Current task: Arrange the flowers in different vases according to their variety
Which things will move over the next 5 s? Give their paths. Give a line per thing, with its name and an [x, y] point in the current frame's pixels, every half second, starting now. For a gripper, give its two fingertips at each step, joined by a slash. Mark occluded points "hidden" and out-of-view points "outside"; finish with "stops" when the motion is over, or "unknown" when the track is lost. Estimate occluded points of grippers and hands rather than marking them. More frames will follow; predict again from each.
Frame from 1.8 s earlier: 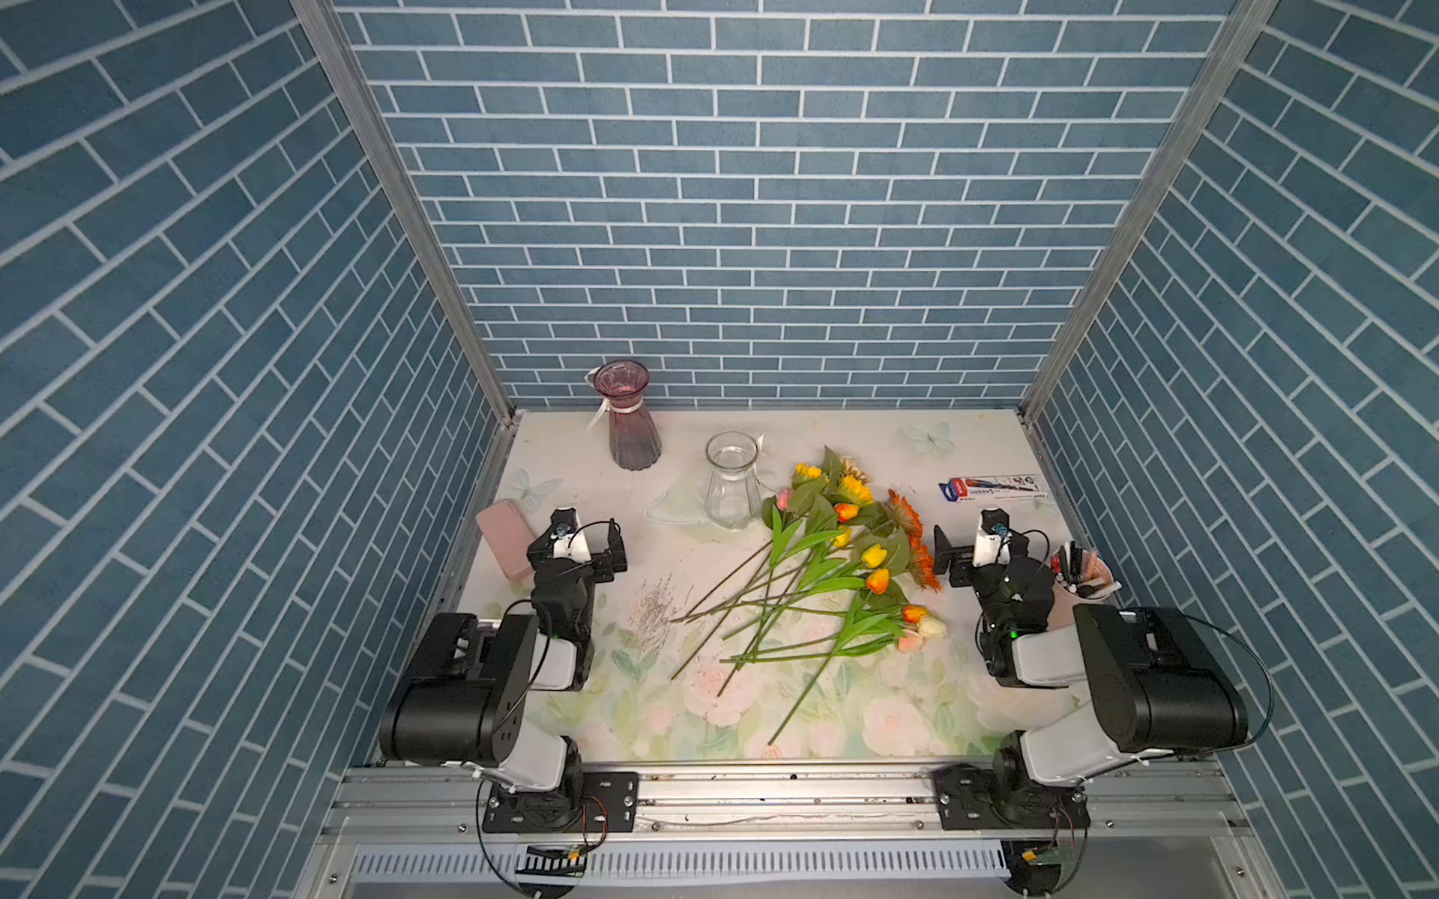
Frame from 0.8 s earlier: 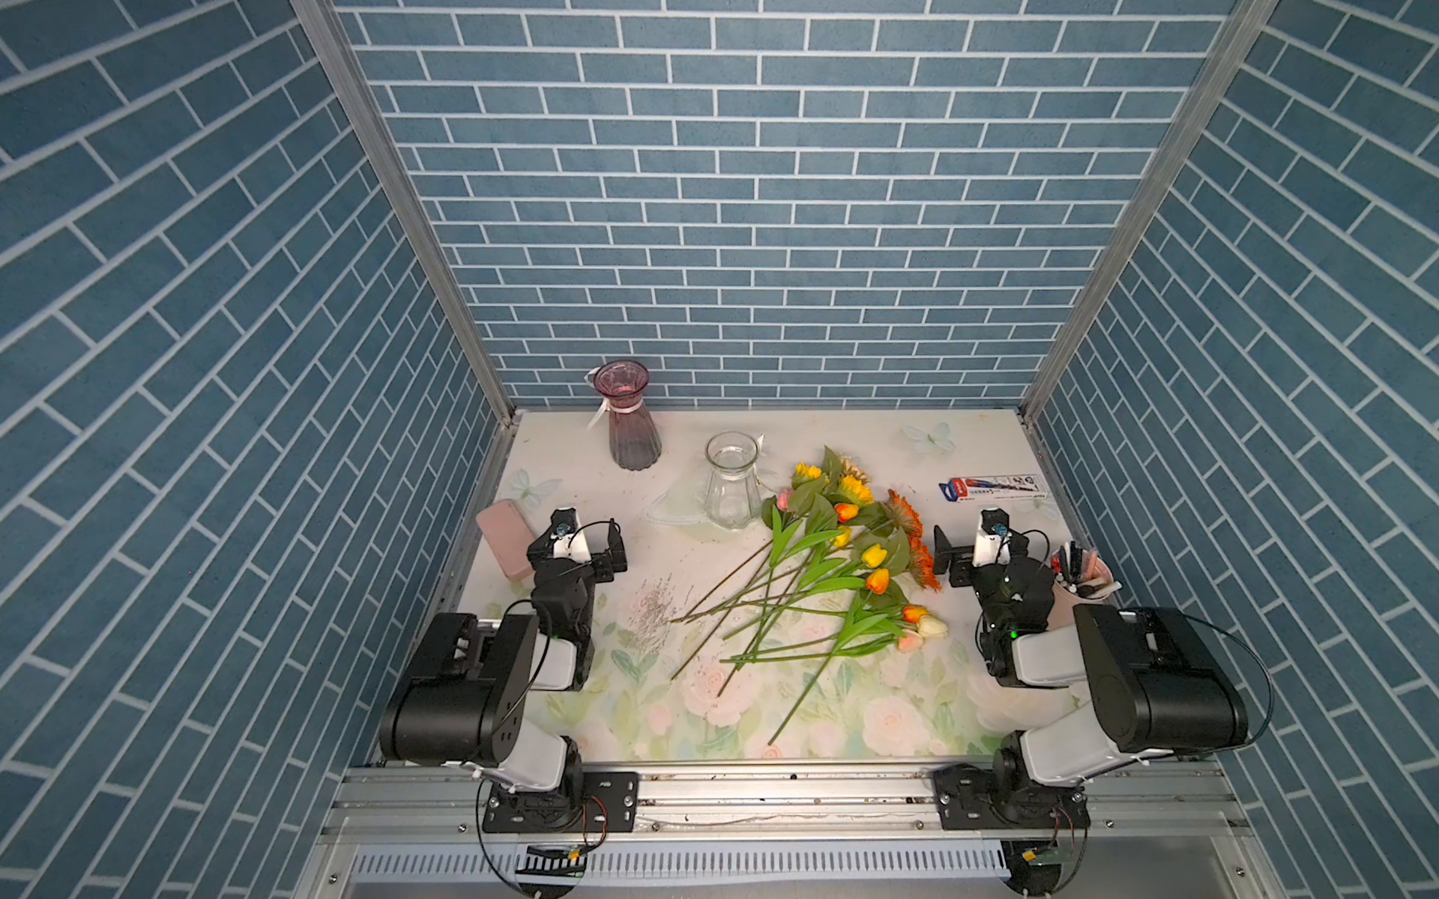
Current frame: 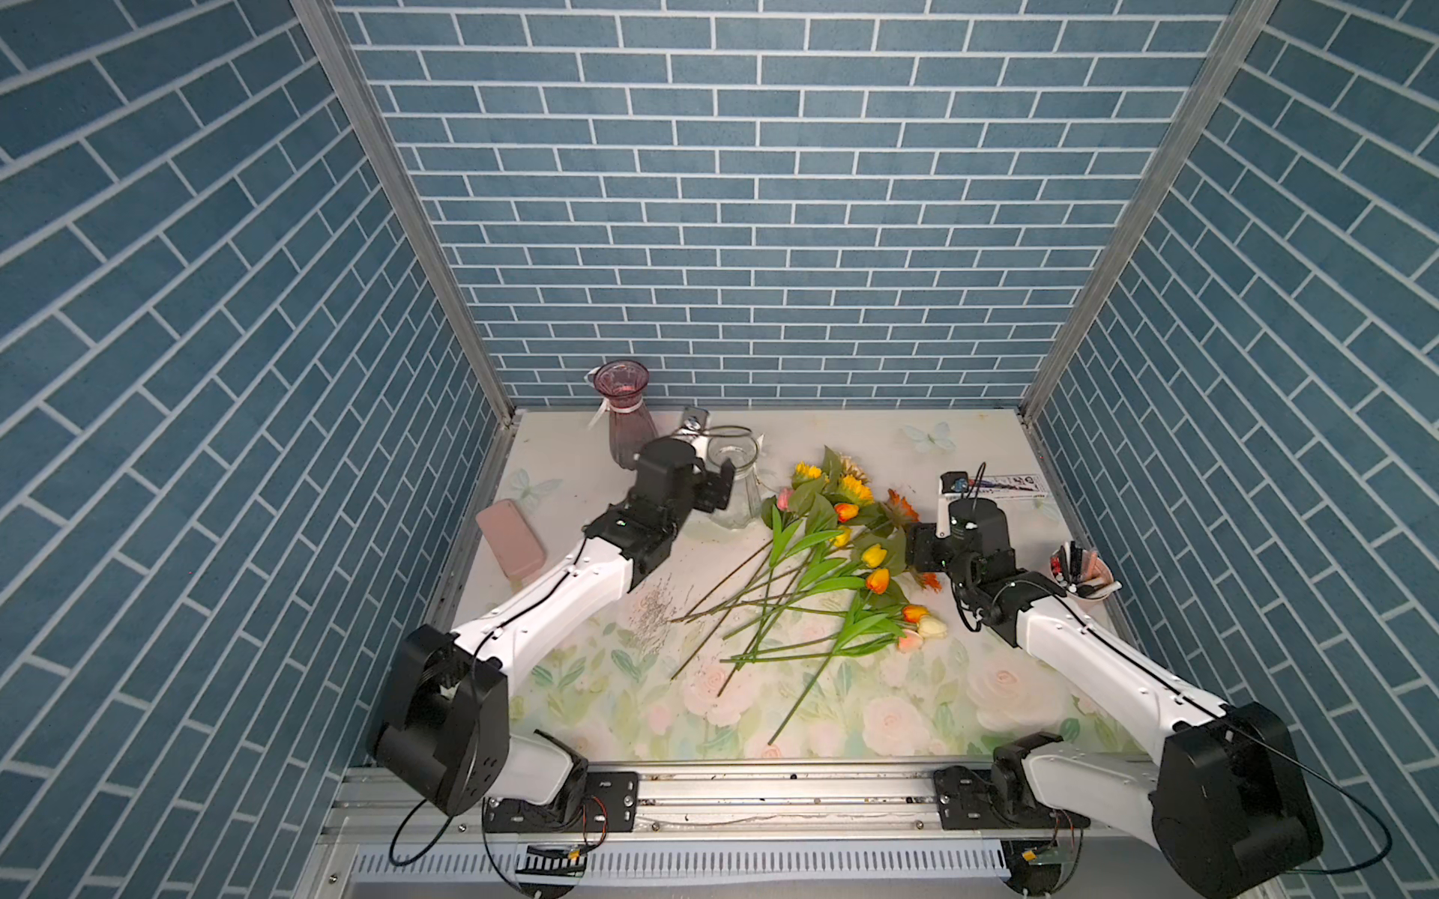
left gripper: [693, 456]/[731, 465] [767, 493]/[795, 505] [825, 530]/[848, 544] [818, 542]/[841, 555] [820, 544]/[840, 557] [821, 546]/[839, 560] [836, 542]/[852, 555] [834, 548]/[850, 562] [830, 548]/[843, 559] stops

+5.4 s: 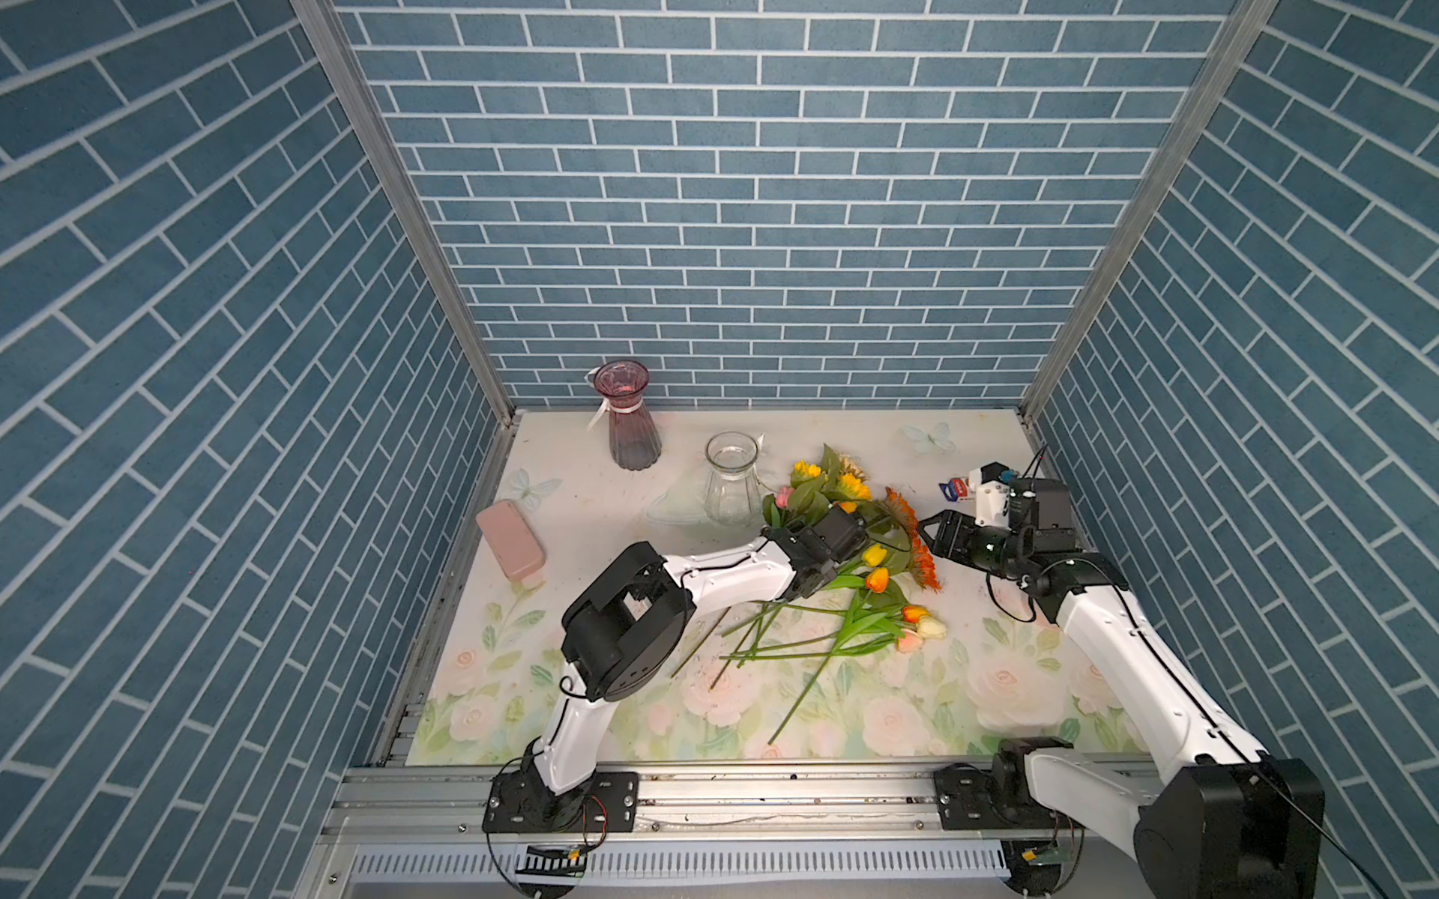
orange tulip: [801, 557] [801, 557] [801, 557] [801, 557] [801, 557] [801, 557] [801, 557] [804, 552] [809, 508] [814, 427] [749, 309]
left gripper: [834, 535]/[850, 548] [840, 537]/[852, 549] [835, 534]/[846, 544] [830, 529]/[846, 543] [825, 539]/[840, 553] [822, 540]/[835, 552] [821, 542]/[828, 549] [823, 536]/[827, 541] [822, 495]/[826, 500] [814, 420]/[818, 425] [741, 361]/[748, 363]

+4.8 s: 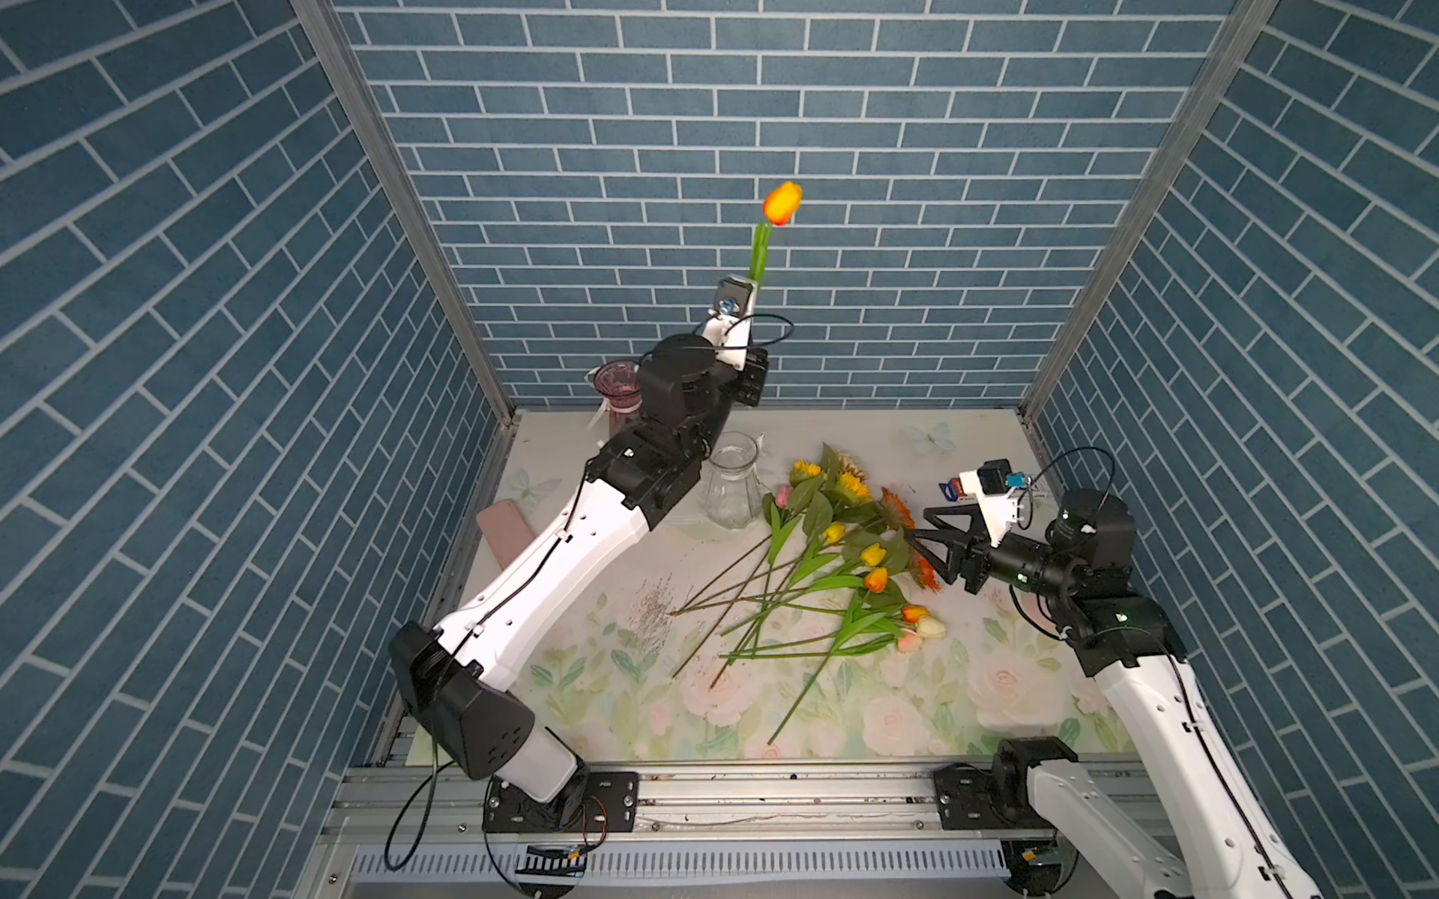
orange tulip: [751, 297] [747, 328] [731, 355] [731, 390] [731, 415] [733, 429] stops
left gripper: [742, 348]/[749, 351] [740, 380]/[747, 382] [728, 405]/[735, 407] [728, 427]/[735, 429] [732, 440]/[749, 444] [740, 445]/[778, 452] [773, 521]/[803, 533] [785, 535]/[812, 546] [776, 546]/[801, 557] [778, 552]/[787, 557] [773, 535]/[779, 539]
right gripper: [904, 535]/[924, 510] [913, 499]/[938, 488] [904, 501]/[924, 490] [899, 509]/[920, 497] [896, 517]/[916, 505] [893, 528]/[913, 515] [897, 575]/[915, 560] stops

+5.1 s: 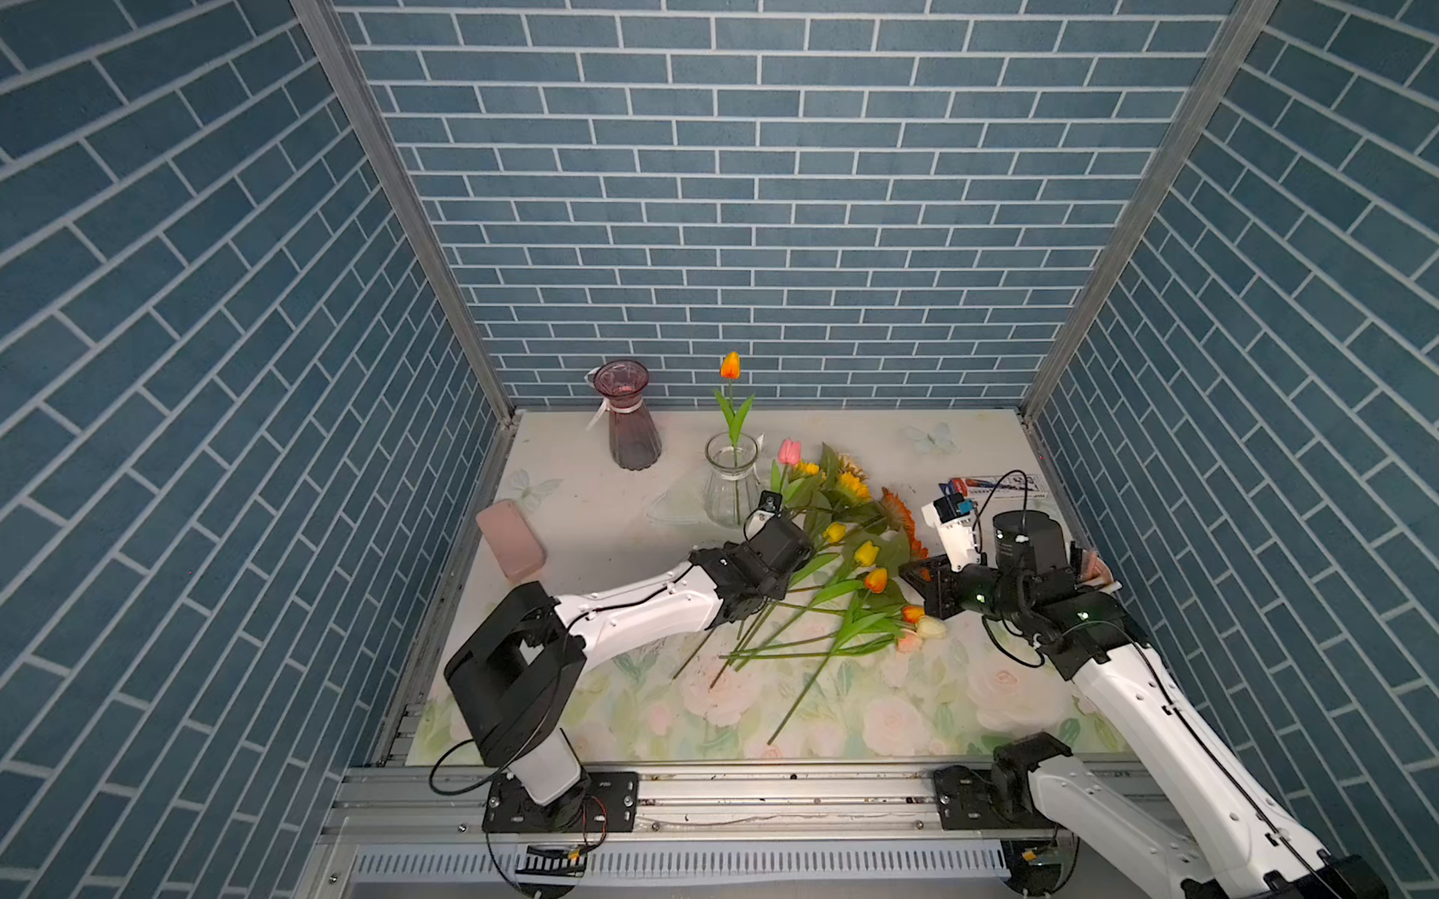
pink tulip: [776, 521] [756, 422] [736, 323] [725, 341] [724, 362] [732, 392] [744, 427] stops
left gripper: [771, 530]/[778, 535] [745, 465]/[752, 468] [719, 400]/[725, 402] [717, 409]/[724, 411] [721, 417]/[728, 419] [716, 421]/[732, 426] [704, 418]/[733, 427] [759, 492]/[791, 511] [788, 546]/[815, 567] [796, 575]/[821, 596] [807, 587]/[820, 598]
right gripper: [897, 571]/[915, 557] [897, 548]/[915, 537] [897, 524]/[915, 517] [895, 521]/[913, 515] [891, 523]/[911, 517] [890, 525]/[911, 518] [890, 526]/[911, 519] [898, 546]/[917, 536] [903, 559]/[921, 547] stops

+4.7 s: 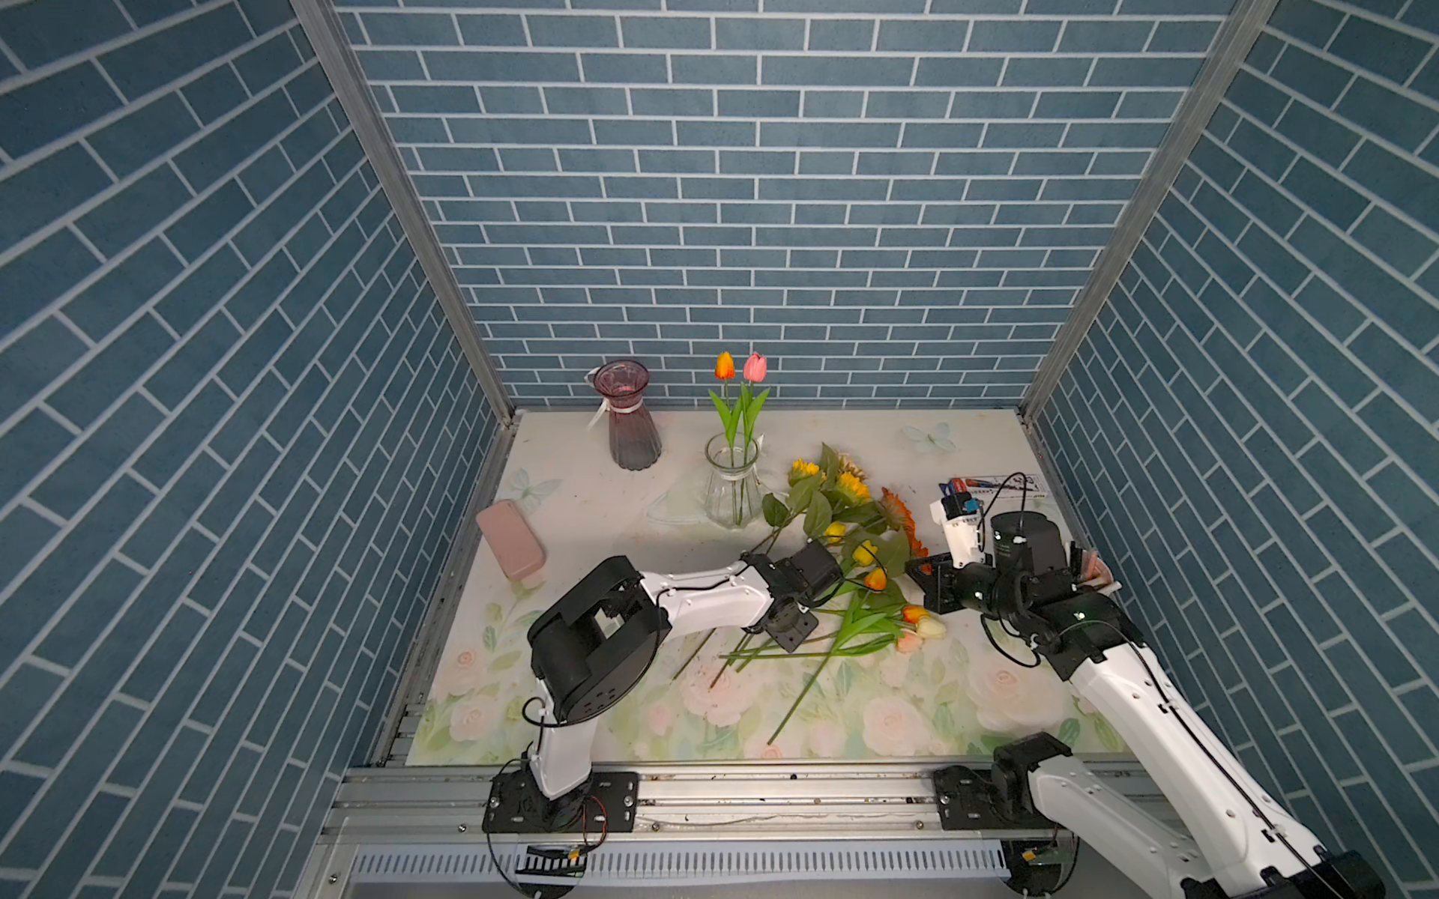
yellow tulip: [812, 596] [812, 593] [821, 508] [784, 453] [747, 399] [718, 361] [725, 390] [731, 420] [733, 432] stops
left gripper: [801, 582]/[823, 602] [812, 591]/[818, 596] [807, 519]/[814, 524] [777, 480]/[784, 484] [748, 441]/[754, 443] [725, 413]/[734, 416] [729, 431]/[749, 437] [733, 449]/[765, 459] [760, 507]/[793, 523] [786, 565]/[814, 584] [784, 577]/[810, 595]
right gripper: [904, 566]/[922, 555] [904, 569]/[922, 555] [920, 553]/[940, 544] [908, 540]/[929, 532] [896, 527]/[917, 520] [886, 517]/[908, 511] [888, 520]/[909, 513] [890, 523]/[910, 516] [892, 533]/[912, 525] [894, 543]/[913, 534] [895, 544]/[913, 535]

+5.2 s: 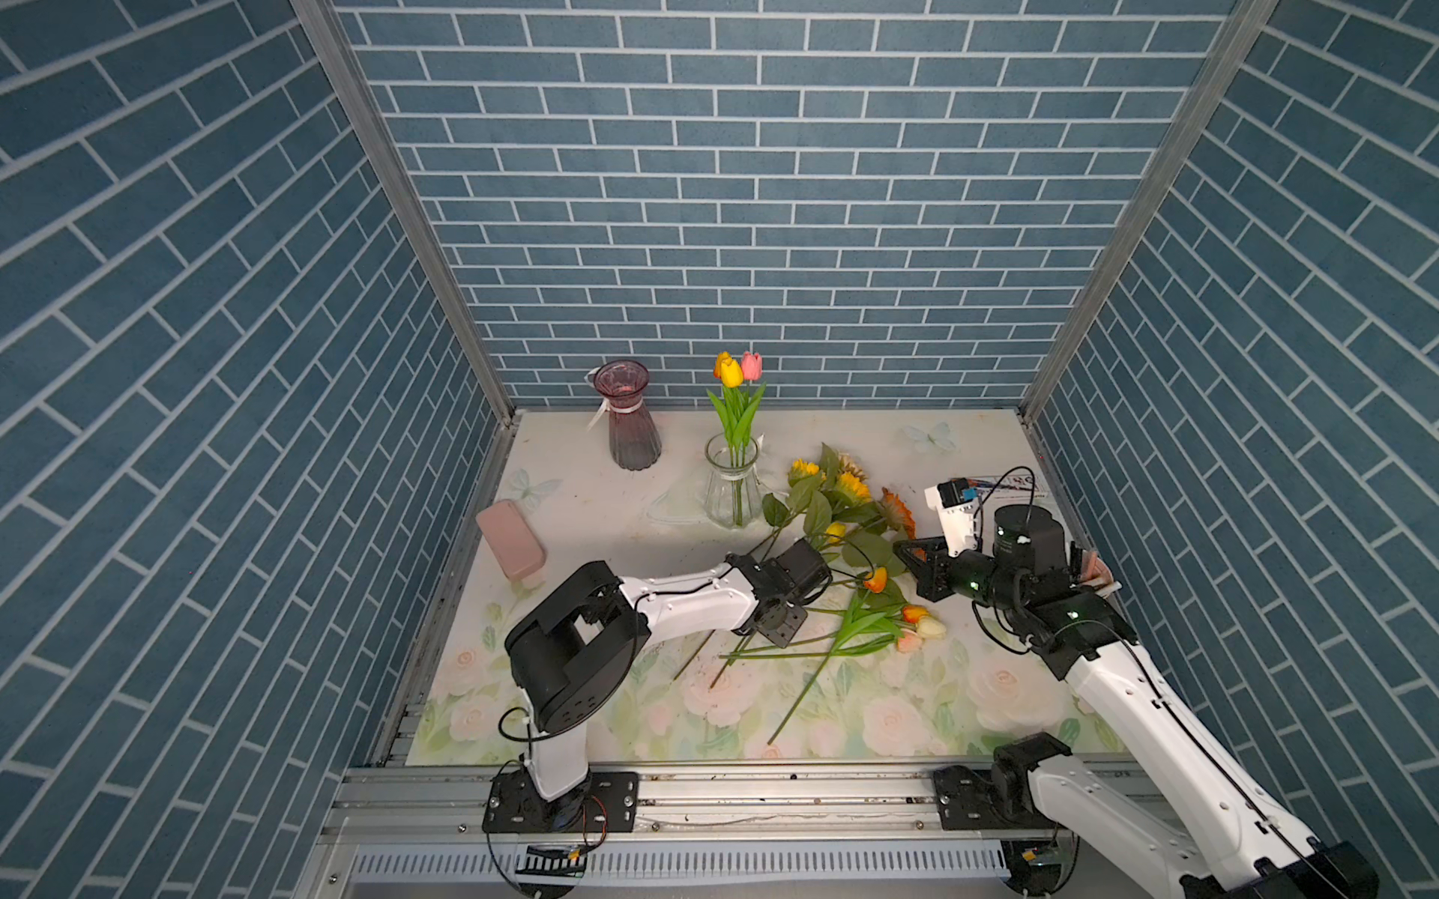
yellow tulip: [782, 593] [782, 593] [782, 593] [778, 520] [752, 440] [722, 326] [722, 351] [720, 377] [717, 404] [713, 431] [711, 447]
left gripper: [782, 580]/[807, 598] [789, 584]/[801, 593] [789, 584]/[796, 589] [766, 535]/[773, 540] [731, 489]/[737, 493] [714, 405]/[721, 407] [720, 419]/[727, 421] [728, 436]/[739, 440] [740, 457]/[759, 468] [751, 479]/[779, 496] [758, 492]/[791, 512]

